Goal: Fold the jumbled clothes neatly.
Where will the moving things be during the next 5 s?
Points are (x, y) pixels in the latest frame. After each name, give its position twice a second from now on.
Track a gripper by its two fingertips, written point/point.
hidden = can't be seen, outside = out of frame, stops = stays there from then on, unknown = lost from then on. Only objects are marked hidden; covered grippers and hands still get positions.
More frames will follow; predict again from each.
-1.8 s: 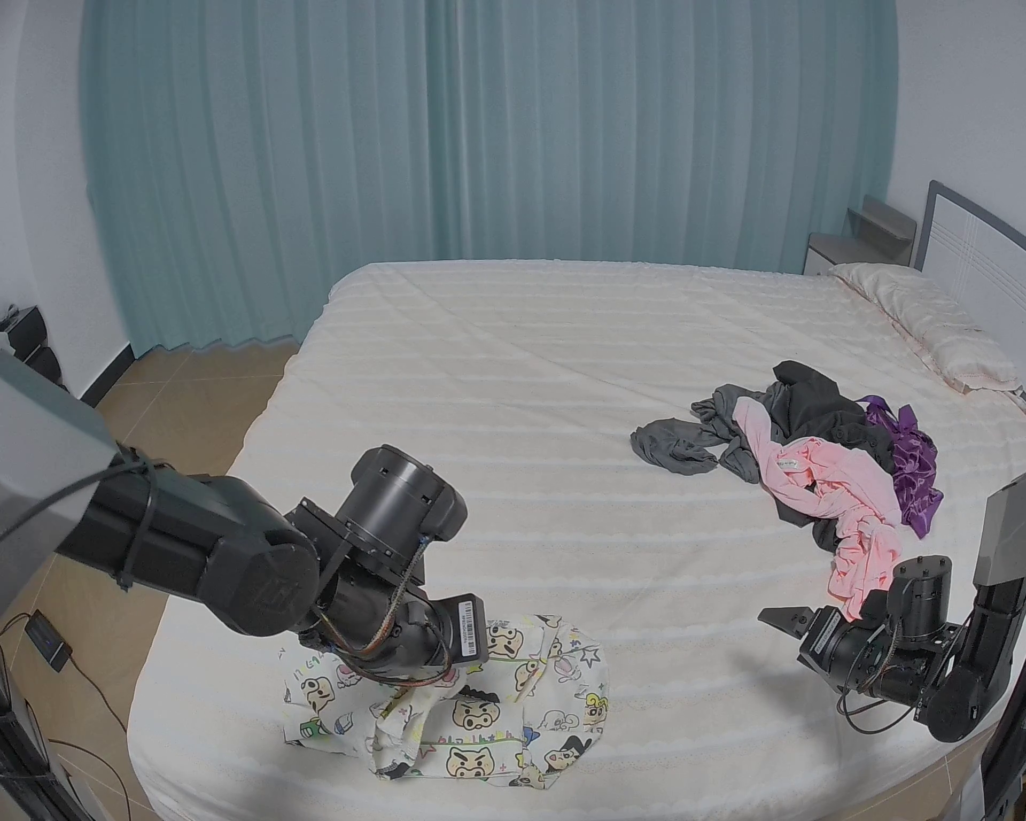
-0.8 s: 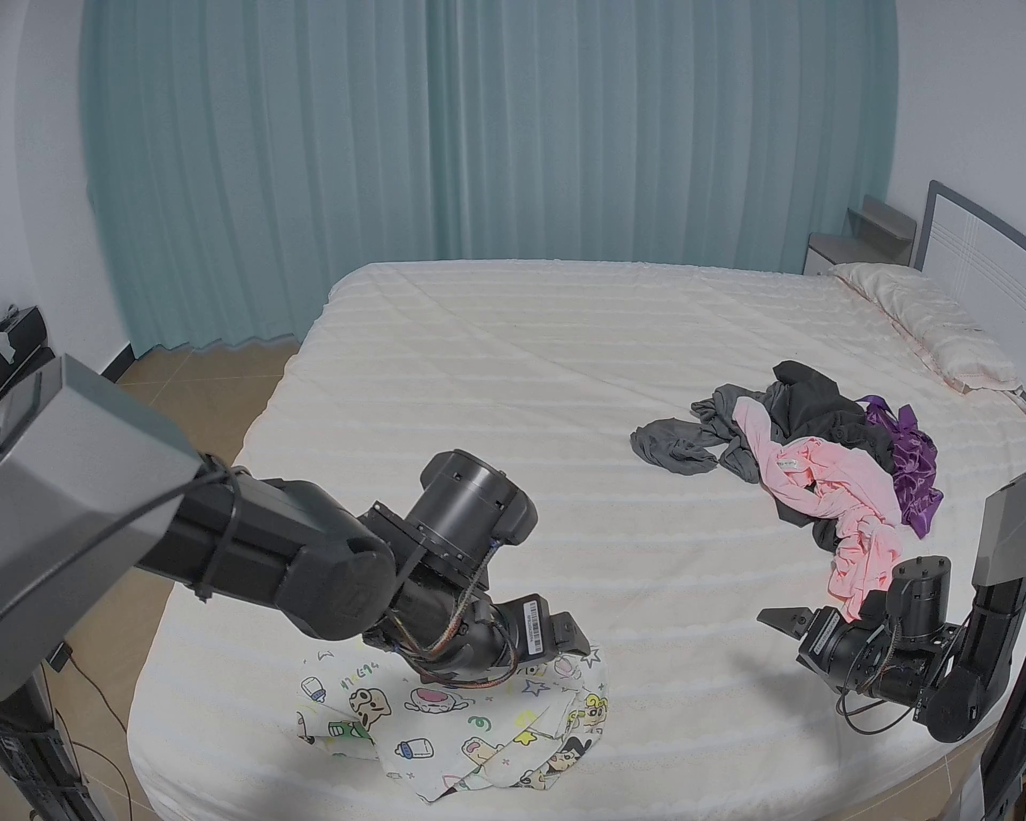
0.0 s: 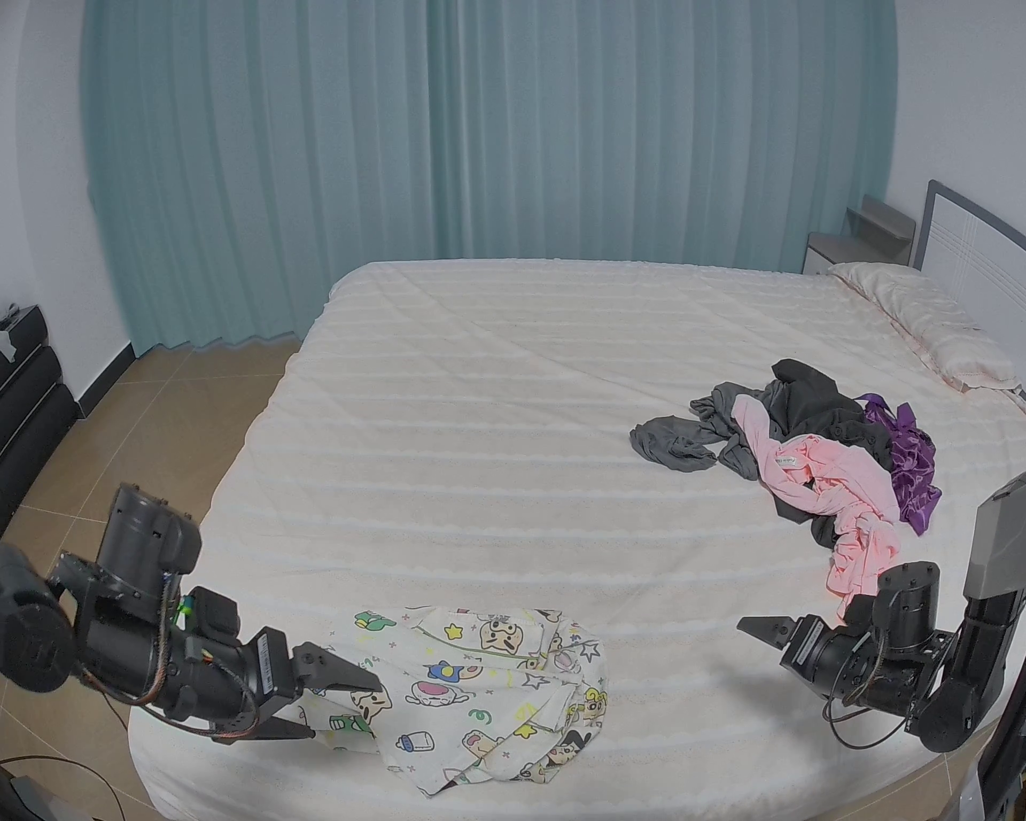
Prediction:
white cartoon-print garment: (460, 694) (459, 670) (476, 670) (540, 673) (548, 682) stops
robot's left gripper: (307, 735)/(374, 692) (279, 729)/(329, 676) (260, 700)/(301, 644) (254, 689)/(292, 636) (256, 695)/(295, 641) (257, 697)/(296, 644) (259, 702)/(298, 648) (260, 705)/(300, 652) (263, 710)/(303, 657) stops
robot's right gripper: (740, 622)/(782, 659) (674, 627)/(724, 655) (573, 631)/(636, 653) (527, 685)/(598, 696) (550, 712)/(623, 715) (555, 708)/(614, 706) (609, 673)/(612, 674) (636, 613)/(638, 614) (619, 580)/(651, 604) (599, 589)/(658, 627) (594, 634)/(665, 654)

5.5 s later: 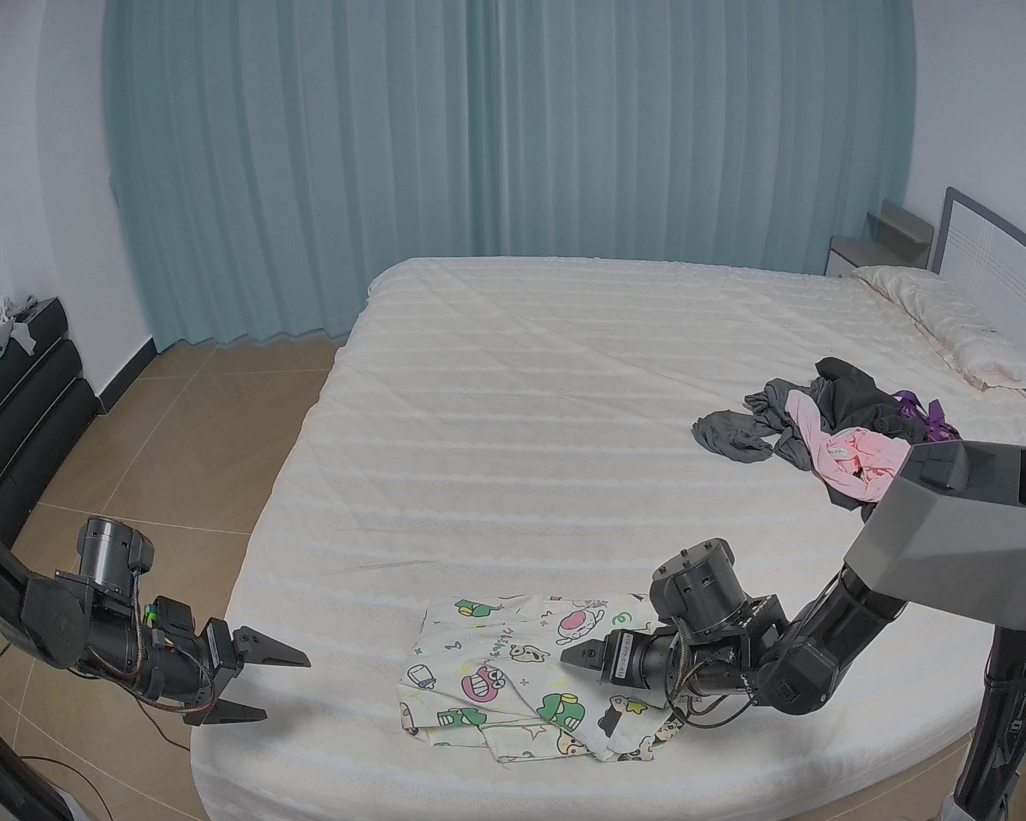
robot's right gripper: (566, 653)/(639, 669) (603, 646)/(606, 647) (626, 577)/(629, 578) (615, 557)/(643, 575) (585, 588)/(647, 622) (571, 613)/(636, 639) (612, 595)/(614, 597) (622, 565)/(625, 566) (612, 569)/(669, 603) (598, 611)/(662, 628) (585, 642)/(643, 651)

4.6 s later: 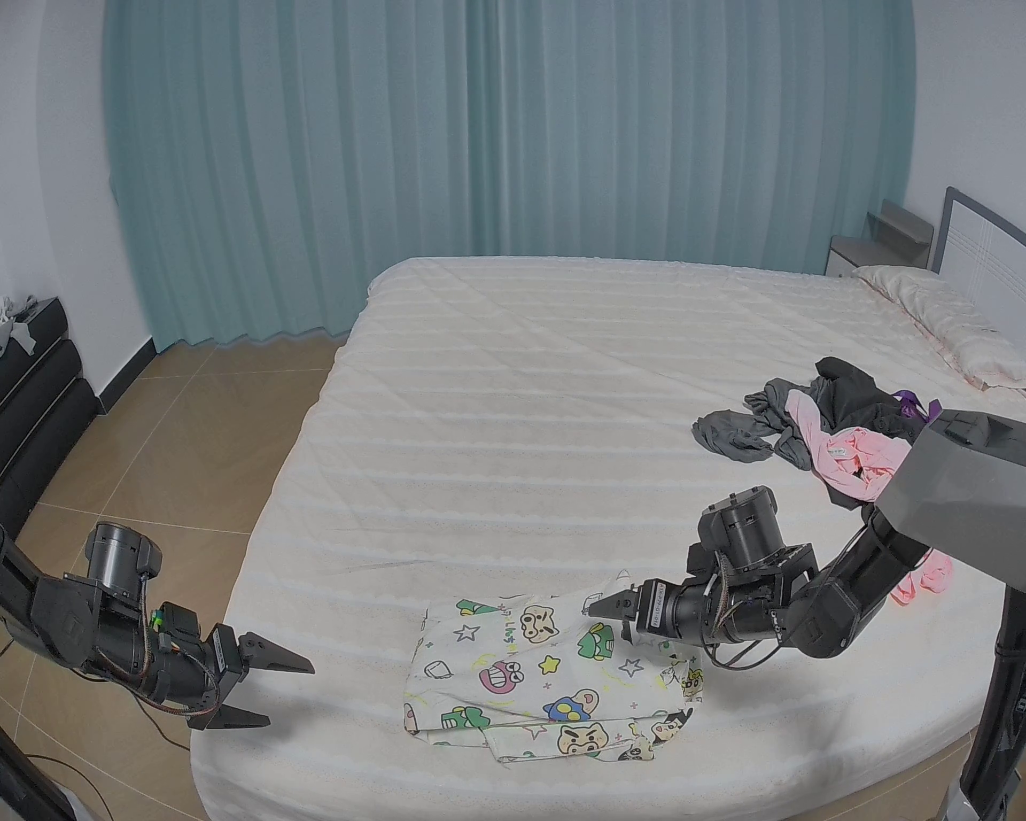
robot's left gripper: (269, 721)/(311, 671) (268, 720)/(311, 670) (268, 721)/(311, 671) (268, 721)/(311, 671) (270, 718)/(313, 669) (306, 696)/(358, 659) (356, 680)/(419, 654) (399, 669)/(470, 653) (444, 671)/(452, 669) (452, 677)/(456, 677) (452, 676)/(456, 675)
robot's right gripper: (592, 608)/(655, 625) (598, 647)/(635, 653) (636, 664)/(638, 664) (626, 664)/(677, 673) (634, 657)/(699, 664) (638, 661)/(704, 666) (649, 660)/(714, 666) (604, 663)/(671, 669) (625, 670)/(633, 672) (627, 669)/(632, 670) (615, 666)/(659, 673)

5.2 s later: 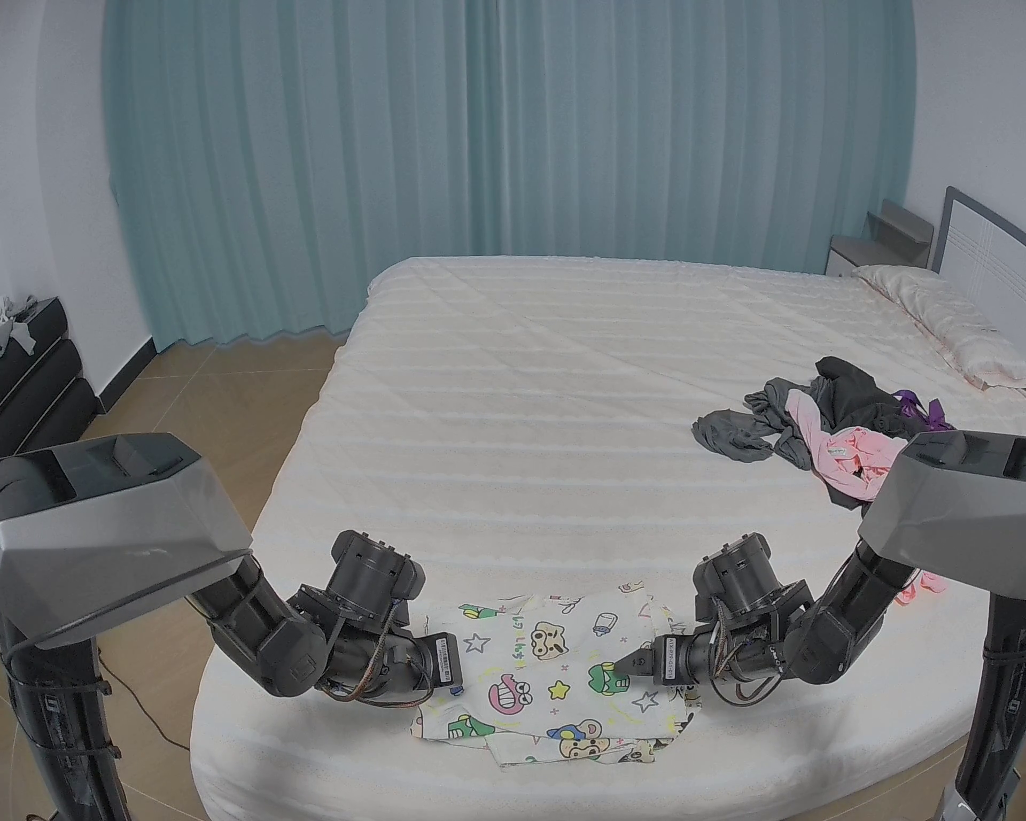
white cartoon-print garment: (556, 675) (556, 675) (556, 677) (556, 676) (556, 675) (559, 678) (570, 682) (577, 684) (578, 686) (577, 694) (574, 704)
robot's left gripper: (452, 676)/(456, 675) (453, 674)/(457, 674) (453, 675)/(457, 675) (453, 675)/(458, 674) (452, 679)/(456, 678) (456, 679)/(461, 678) (469, 681)/(473, 680) (474, 682)/(479, 681) (474, 684)/(478, 683) (439, 701)/(499, 689) (403, 697)/(469, 661)
robot's right gripper: (622, 665)/(691, 666) (631, 663)/(699, 663) (628, 675)/(656, 675) (634, 666)/(640, 666) (636, 664)/(642, 665) (642, 663)/(648, 663) (655, 665)/(661, 666) (661, 662)/(666, 663) (666, 664)/(671, 665) (650, 678)/(689, 681) (665, 689)/(729, 693)

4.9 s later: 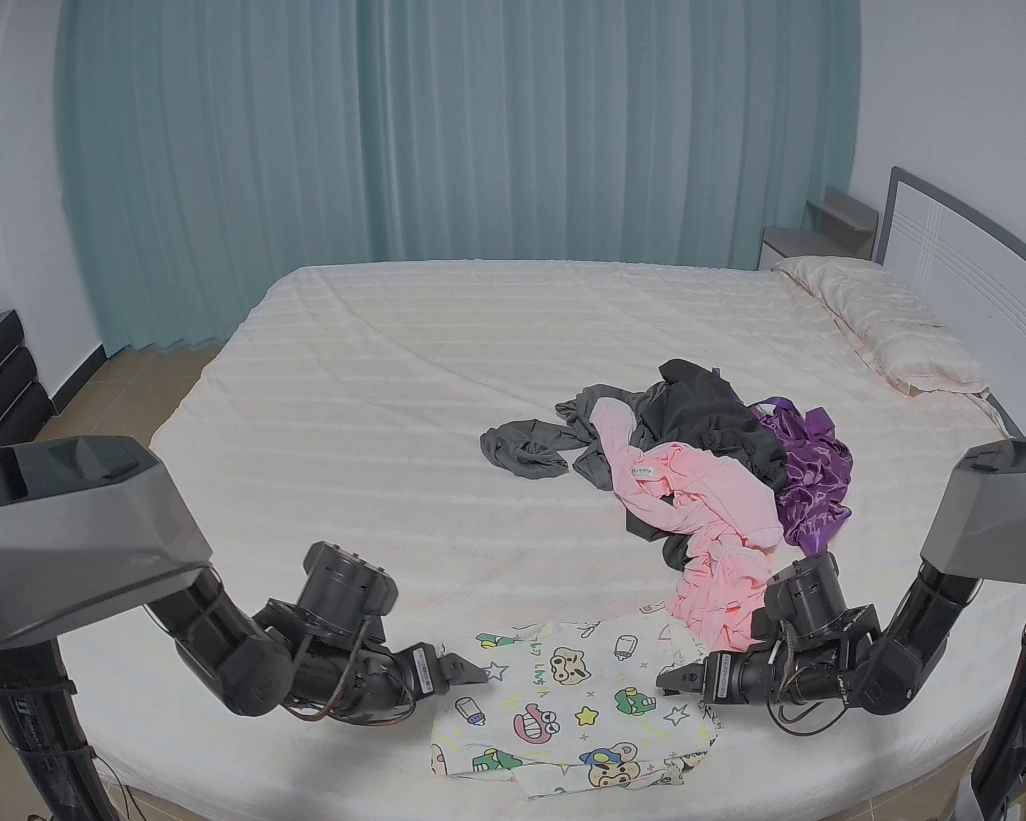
robot's left gripper: (407, 704)/(478, 674) (384, 697)/(442, 656) (383, 700)/(441, 659) (383, 701)/(442, 661) (382, 703)/(441, 663) (382, 704)/(441, 664) (382, 705)/(441, 666) (381, 701)/(440, 661) (312, 616)/(363, 565) (146, 587)/(191, 550) (9, 640)/(51, 632)
robot's right gripper: (662, 680)/(727, 685) (669, 721)/(699, 720) (704, 747)/(708, 747) (670, 694)/(735, 693) (632, 622)/(695, 631) (651, 624)/(660, 626) (674, 616)/(676, 616) (663, 592)/(721, 609) (777, 521)/(829, 547) (923, 560)/(957, 578) (991, 642)/outside

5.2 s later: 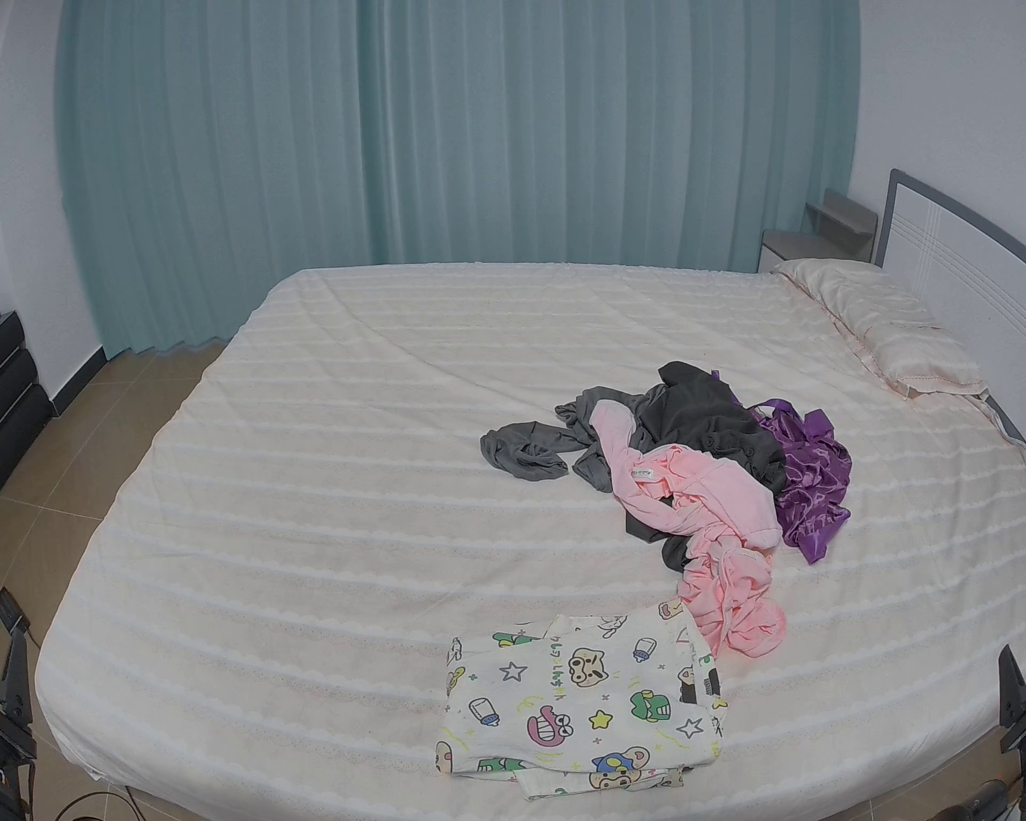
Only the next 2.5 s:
robot's left gripper: outside/(19, 634) outside outside/(33, 663) (25, 670)/(93, 698) (51, 677)/(126, 728) (53, 677)/(127, 729)
robot's right gripper: (1009, 646)/outside (1009, 662)/outside (995, 656)/outside (963, 684)/(1019, 657) (956, 692)/(1013, 657) (961, 693)/(1017, 655)

